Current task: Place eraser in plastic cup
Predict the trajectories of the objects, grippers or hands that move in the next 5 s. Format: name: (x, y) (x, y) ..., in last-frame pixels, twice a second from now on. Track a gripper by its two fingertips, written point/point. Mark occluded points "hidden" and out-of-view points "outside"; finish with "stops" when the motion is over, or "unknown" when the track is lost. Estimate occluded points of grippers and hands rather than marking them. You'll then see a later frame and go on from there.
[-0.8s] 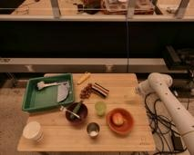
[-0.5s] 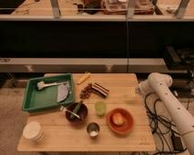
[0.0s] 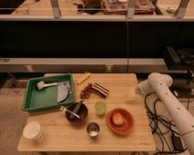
striped eraser: (100, 90) (100, 90) (100, 90) (100, 90) (100, 90) (100, 90) (100, 90) (100, 90) (100, 90) (101, 89) (105, 84)
robot's right gripper: (138, 92)/(125, 98) (138, 92)/(125, 98) (138, 92)/(125, 98) (138, 91)/(125, 98) (133, 83)/(120, 92) (122, 78)/(110, 90) (111, 79)/(102, 93) (108, 81)/(99, 94) (105, 84)/(97, 96) (102, 88)/(100, 93) (106, 85)/(106, 86)

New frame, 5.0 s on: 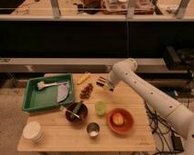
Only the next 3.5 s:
striped eraser: (105, 84) (110, 93) (114, 96) (109, 102) (105, 105) (104, 105) (102, 105) (101, 104)
robot's right gripper: (106, 85)/(106, 86) (110, 96)/(110, 97) (114, 100)/(115, 101) (112, 107)/(112, 108) (105, 107)/(105, 108) (100, 99)/(101, 110) (100, 95)/(102, 115) (101, 96)/(102, 115)

